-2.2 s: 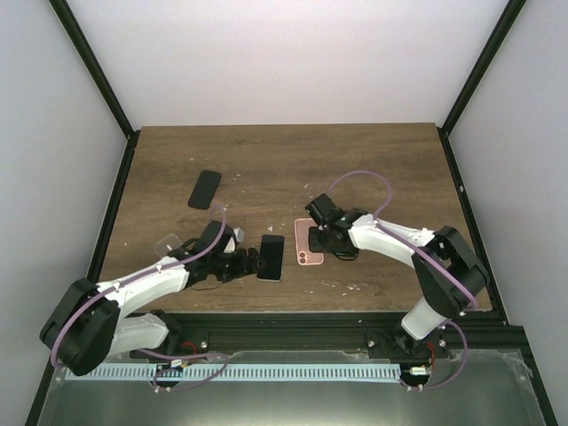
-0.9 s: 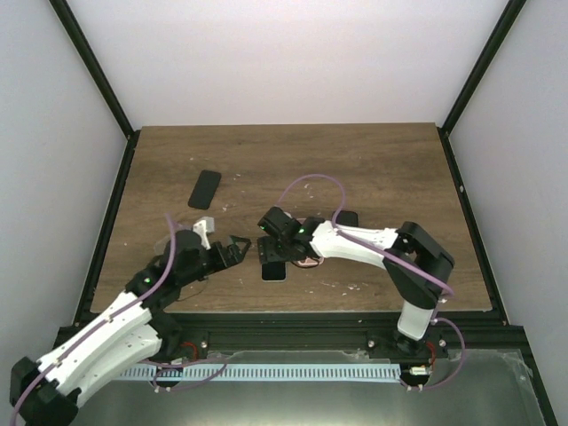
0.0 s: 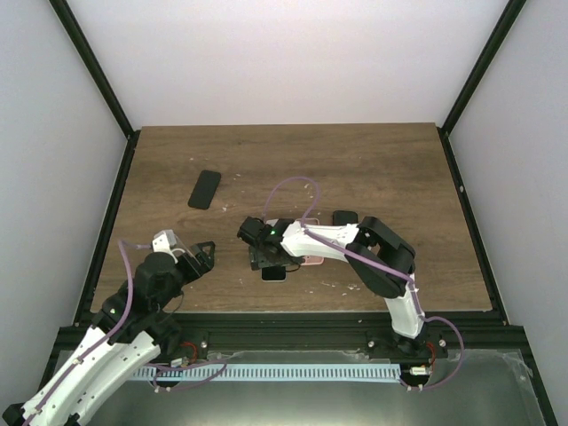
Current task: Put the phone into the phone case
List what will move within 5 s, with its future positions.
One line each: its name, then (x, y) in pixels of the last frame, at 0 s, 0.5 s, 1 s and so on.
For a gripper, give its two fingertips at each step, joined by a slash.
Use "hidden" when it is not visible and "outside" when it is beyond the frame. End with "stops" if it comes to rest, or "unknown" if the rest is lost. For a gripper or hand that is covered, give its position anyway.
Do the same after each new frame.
black smartphone with light rim: (273, 258) (272, 258) (272, 259) (285, 246) (303, 237) (308, 236) (308, 238) (309, 239) (309, 240) (306, 242) (290, 256)
pink phone case: (309, 241) (309, 241) (309, 241) (309, 241) (309, 241) (309, 241) (309, 241) (309, 241) (309, 241) (306, 244) (291, 259)
robot's left gripper: (190, 256)/(213, 244) (188, 257)/(212, 245) (188, 257)/(212, 245) (193, 258)/(217, 245) (202, 257)/(227, 245) (207, 256)/(231, 244) (207, 256)/(231, 244) (207, 256)/(231, 244) (208, 257)/(233, 246) (209, 258)/(233, 246) (216, 259)/(238, 248)
robot's right gripper: (259, 261)/(290, 256) (257, 258)/(285, 254) (260, 259)/(285, 255) (265, 246)/(290, 241) (294, 232)/(319, 230) (295, 231)/(319, 228) (296, 235)/(320, 233) (295, 236)/(322, 234) (297, 232)/(327, 231) (296, 235)/(322, 234) (285, 248)/(309, 245)

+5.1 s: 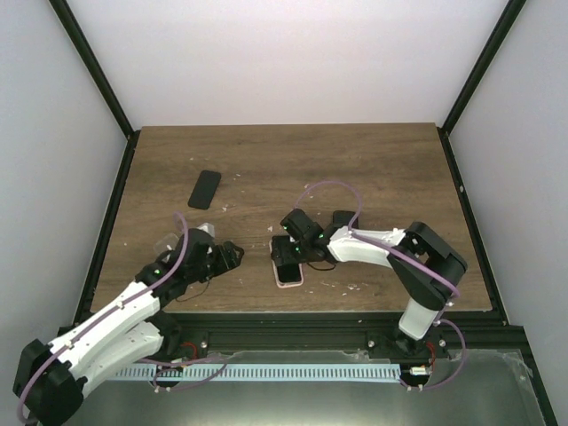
black smartphone with light rim: (286, 260) (284, 262) (283, 262) (279, 263) (275, 265) (272, 265) (270, 266) (267, 266) (265, 262) (265, 238) (267, 229)
pink phone case: (287, 263) (284, 264) (284, 265) (280, 266) (276, 268) (273, 268) (270, 268) (267, 267) (266, 264) (266, 240) (268, 230)
robot's left gripper: (224, 260)/(243, 251) (242, 263)/(255, 257) (255, 266)/(264, 261) (260, 268)/(265, 265) (259, 270)/(264, 267) (262, 273)/(265, 271) (258, 275)/(262, 273) (257, 276)/(261, 274) (252, 256)/(265, 248) (247, 241)/(258, 236) (257, 239)/(259, 238)
robot's right gripper: (272, 256)/(298, 254) (285, 261)/(304, 261) (282, 262)/(297, 264) (279, 262)/(291, 265) (277, 261)/(288, 266) (275, 265)/(286, 270) (272, 265)/(280, 270) (275, 268)/(277, 270) (274, 262)/(276, 263) (279, 237)/(280, 237) (282, 233)/(281, 233)

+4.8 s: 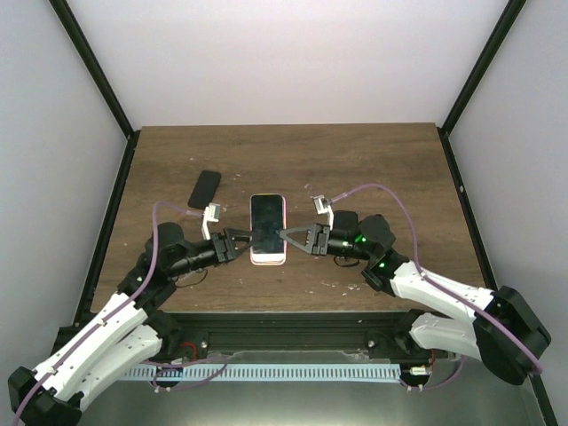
black smartphone with light rim: (267, 228) (268, 230) (269, 237) (270, 244) (271, 251) (274, 254) (276, 258) (279, 261) (281, 269) (281, 274) (281, 275)
pink phone case: (268, 230) (268, 231) (269, 238) (270, 245) (271, 251) (274, 255) (276, 258) (279, 262) (281, 270) (281, 274) (281, 275)
robot's left gripper: (254, 241)/(260, 237) (259, 239)/(260, 238) (259, 242)/(262, 241) (259, 235)/(262, 235) (262, 236)/(263, 236) (262, 237)/(264, 236) (263, 232)/(263, 232) (268, 235)/(268, 235) (273, 242)/(273, 243) stops
robot's right gripper: (281, 233)/(281, 233) (281, 233)/(280, 234) (280, 238)/(280, 238) (283, 249)/(282, 248) (284, 253)/(283, 251) (286, 255)/(285, 254) (288, 260)/(287, 259) (288, 258)/(287, 256) (288, 252)/(287, 250) stops

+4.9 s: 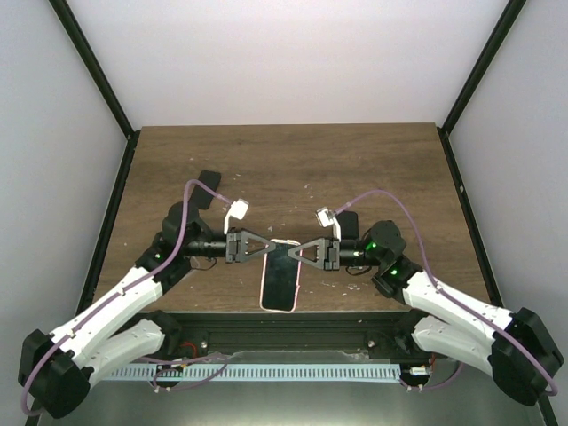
black smartphone with light rim: (280, 276) (281, 273) (282, 271) (284, 268) (285, 262) (289, 242) (290, 234) (291, 232) (289, 238) (287, 245) (287, 243)
pink phone case: (280, 276) (281, 273) (282, 271) (284, 268) (285, 263) (289, 243) (290, 235) (291, 233) (289, 239) (287, 245) (287, 244)
robot's left gripper: (275, 246)/(276, 247) (275, 240)/(276, 240) (277, 242)/(277, 242) (279, 240)/(280, 240) (279, 233)/(281, 233) (269, 248)/(273, 247) (271, 253)/(274, 251) (272, 253)/(272, 253) (267, 251)/(272, 250) (273, 248)/(274, 248) (264, 247)/(273, 246)
robot's right gripper: (289, 252)/(288, 252) (287, 243)/(288, 242) (290, 243)/(292, 242) (291, 252)/(293, 250) (292, 248)/(293, 248) (300, 229)/(301, 230) (300, 221)/(300, 221) (300, 221)/(301, 222) (301, 224)/(302, 225) (293, 234)/(294, 234) (290, 236)/(291, 237)

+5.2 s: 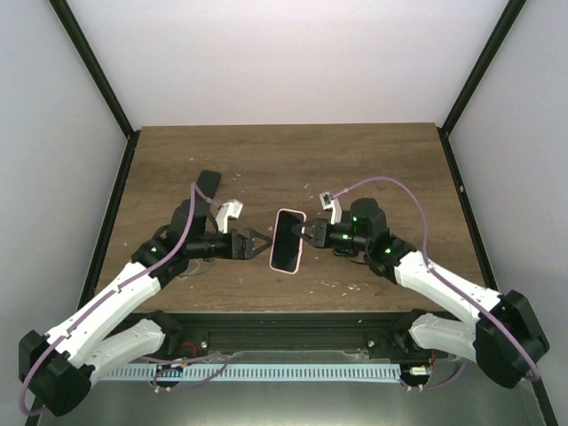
black smartphone with light rim: (288, 241) (301, 236) (306, 234) (309, 237) stops
pink phone case: (288, 241) (301, 236) (306, 234) (309, 237) stops
clear phone case with white ring: (177, 256) (177, 256) (177, 256) (177, 256) (177, 256) (177, 256) (177, 256) (181, 253) (208, 245) (254, 242) (264, 242)
robot's left gripper: (252, 241)/(272, 242) (231, 240)/(256, 241) (223, 243)/(251, 241) (205, 243)/(236, 234) (187, 242)/(201, 232) (185, 251)/(192, 245) (190, 249)/(192, 247) (191, 248)/(191, 248) (223, 233)/(223, 233) (269, 238)/(269, 238) (267, 238)/(284, 233)
robot's right gripper: (293, 228)/(295, 228) (304, 226)/(306, 226) (311, 221)/(314, 223) (311, 215)/(329, 222) (314, 203)/(336, 207) (317, 207)/(337, 210) (318, 209)/(338, 212) (319, 210)/(339, 212) (322, 208)/(343, 209) stops

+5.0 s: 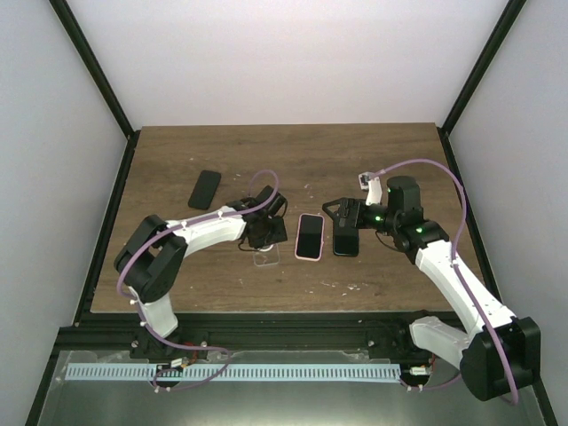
all-black smartphone: (204, 190) (204, 190) (204, 190) (204, 190) (204, 190) (212, 189) (220, 188) (229, 187) (242, 191) (244, 200) (223, 204)
robot's left gripper: (269, 239)/(284, 235) (228, 213)/(256, 202) (187, 184)/(214, 172) (189, 178)/(215, 173) (193, 185)/(217, 183) (195, 188)/(219, 190) (199, 189)/(219, 191) (220, 188)/(241, 190) (234, 191)/(252, 181) (241, 201)/(260, 191) (207, 200)/(227, 190)
robot's right gripper: (324, 206)/(346, 208) (324, 206)/(346, 208) (325, 205)/(347, 207) (326, 205)/(349, 207) (326, 205)/(349, 208) (327, 205)/(350, 208) (328, 205)/(352, 207) (330, 201)/(355, 201) (309, 211)/(324, 206) (270, 212)/(286, 207) (275, 229)/(286, 224)

